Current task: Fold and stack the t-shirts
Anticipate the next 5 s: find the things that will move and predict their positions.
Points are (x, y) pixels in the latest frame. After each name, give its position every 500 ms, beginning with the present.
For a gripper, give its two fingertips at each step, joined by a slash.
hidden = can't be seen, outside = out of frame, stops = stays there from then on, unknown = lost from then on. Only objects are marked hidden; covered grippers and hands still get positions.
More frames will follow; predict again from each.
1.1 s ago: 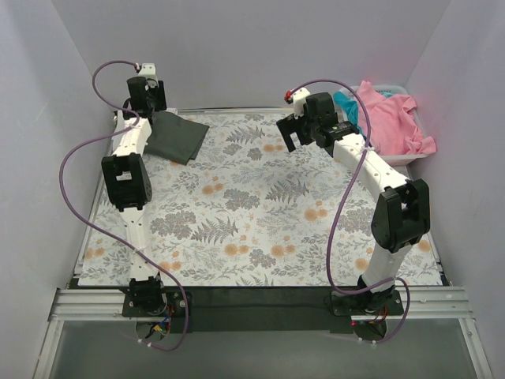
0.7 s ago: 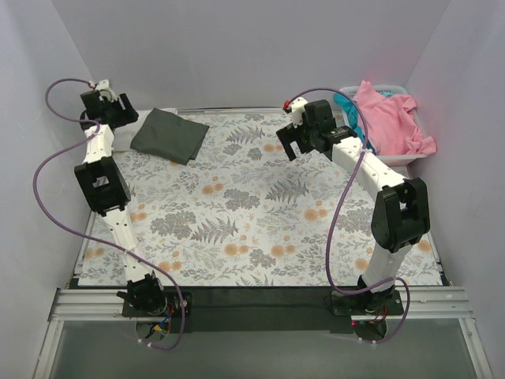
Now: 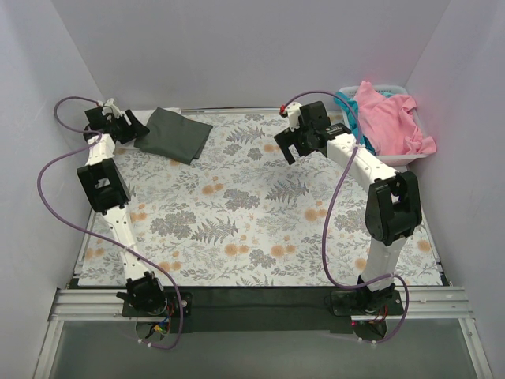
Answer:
dark grey folded t-shirt: (174, 136) (174, 136) (174, 136) (174, 136) (174, 136) (178, 135) (175, 126) (157, 117) (146, 115) (147, 123) (147, 125)
robot's left gripper: (139, 135)/(149, 130) (134, 125)/(145, 119) (139, 125)/(149, 120) (144, 134)/(154, 129) (150, 131)/(153, 128) (157, 124)/(158, 123) (154, 107)/(156, 106) (132, 98)/(134, 97) (118, 103)/(120, 102) (109, 131)/(123, 126) (102, 118)/(118, 113)
robot's right gripper: (287, 157)/(309, 142) (286, 158)/(307, 143) (285, 159)/(307, 144) (285, 159)/(306, 145) (284, 160)/(305, 145) (284, 160)/(305, 145) (284, 160)/(305, 145) (284, 160)/(305, 145) (284, 160)/(305, 145) (285, 162)/(306, 146) (285, 169)/(305, 154)

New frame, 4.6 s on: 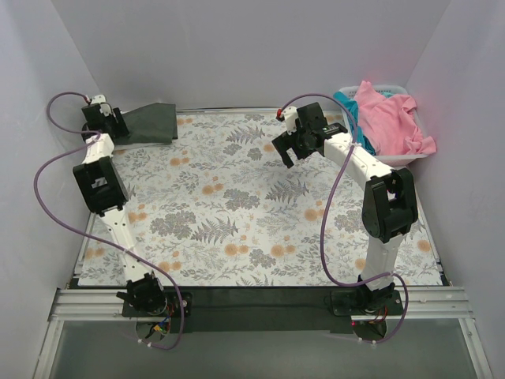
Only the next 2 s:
robot's left gripper: (107, 134)/(123, 129) (106, 114)/(118, 111) (122, 144)/(137, 139) (116, 143)/(137, 136) (146, 113)/(173, 114)
robot's right gripper: (285, 162)/(306, 147) (285, 174)/(305, 158) (286, 175)/(306, 159) (288, 174)/(306, 158) (308, 154)/(330, 138)

